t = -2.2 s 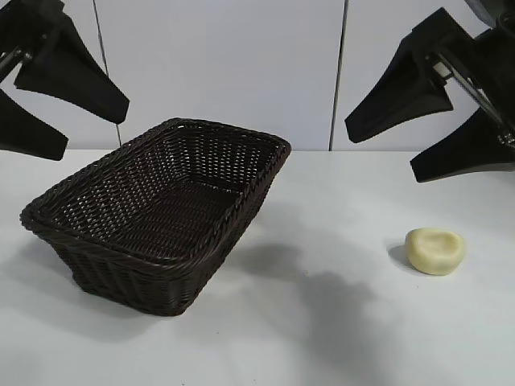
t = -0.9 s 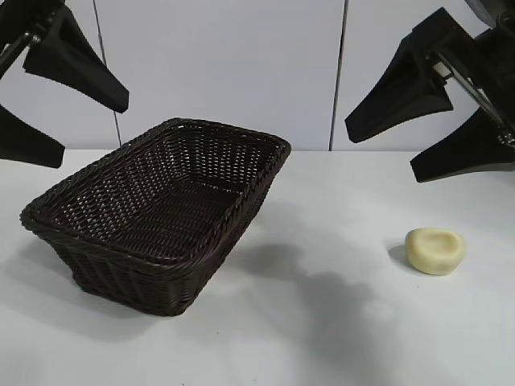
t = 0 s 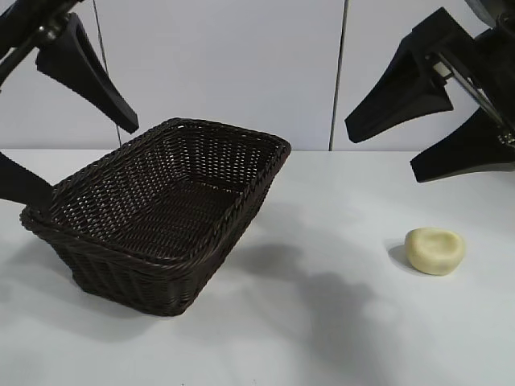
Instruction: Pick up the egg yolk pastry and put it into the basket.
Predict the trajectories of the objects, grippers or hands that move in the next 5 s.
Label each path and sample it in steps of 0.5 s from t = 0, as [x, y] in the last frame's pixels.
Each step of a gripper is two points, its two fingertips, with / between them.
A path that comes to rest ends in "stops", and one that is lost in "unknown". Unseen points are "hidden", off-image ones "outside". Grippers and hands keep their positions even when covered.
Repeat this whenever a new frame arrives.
dark brown wicker basket: [159, 213] [159, 213] [159, 213] [159, 213] [166, 212] [186, 214] [190, 201] [186, 172] [182, 165] [204, 191] [219, 220]
left gripper: [134, 128]/[48, 200] [124, 176]/[44, 243] [123, 198]/[48, 267] [127, 220]/[59, 290] [125, 241]/[78, 296] [105, 250]/[90, 270] [96, 225]/[82, 243] [77, 184]/[61, 195] [70, 171]/[46, 182] [95, 190]/[70, 200] [113, 214]/[88, 221]

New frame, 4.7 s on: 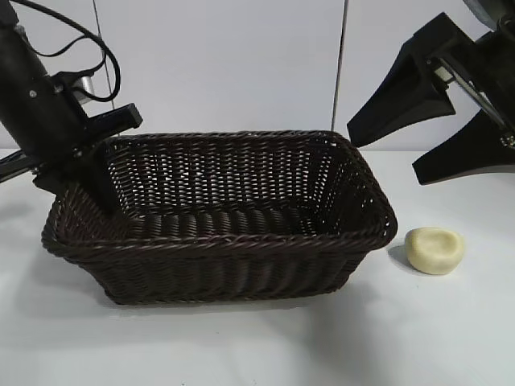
dark brown wicker basket: [220, 217] [218, 223] [216, 225] [217, 234] stops
left gripper: [113, 211]/[88, 219] [113, 217]/[88, 222] [113, 218]/[89, 224] [141, 203]/[74, 215] [134, 178]/[61, 197] [75, 157]/[32, 173] [7, 138]/[0, 149] outside outside outside outside

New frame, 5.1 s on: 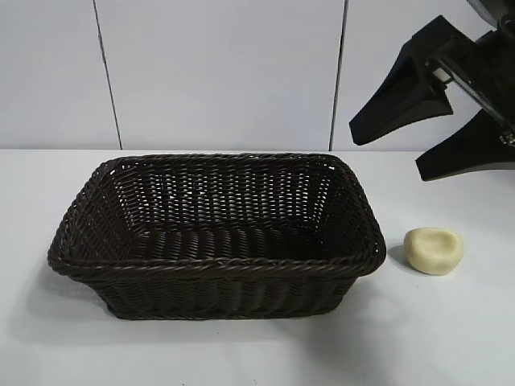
pale yellow egg yolk pastry: [435, 251] [435, 251] [435, 251] [435, 251] [435, 251] [435, 251] [430, 238] [359, 179] [290, 136] [229, 175] [226, 237]
right gripper: [353, 135]/[419, 171] [367, 110]/[438, 147] [428, 145]/[504, 155] [433, 198]/[512, 207] [409, 229]/[482, 242] [412, 241]/[471, 253] [431, 239]/[455, 233] [360, 180]/[384, 172] [290, 137]/[315, 128] [229, 177]/[249, 167] [218, 223]/[244, 220]

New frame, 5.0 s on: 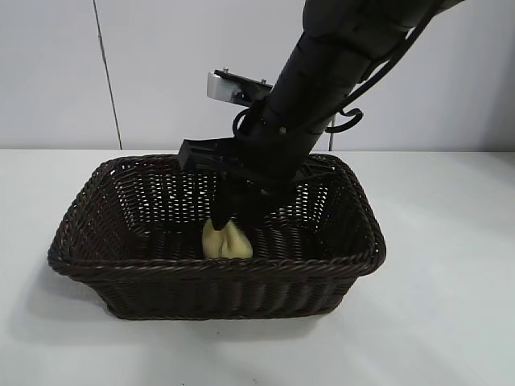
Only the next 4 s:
right gripper: [217, 227]/[244, 224] [193, 210]/[267, 213] [227, 139]/[303, 143] [363, 136]/[430, 134] [468, 148]/[513, 148] [495, 185]/[513, 185] outside outside outside

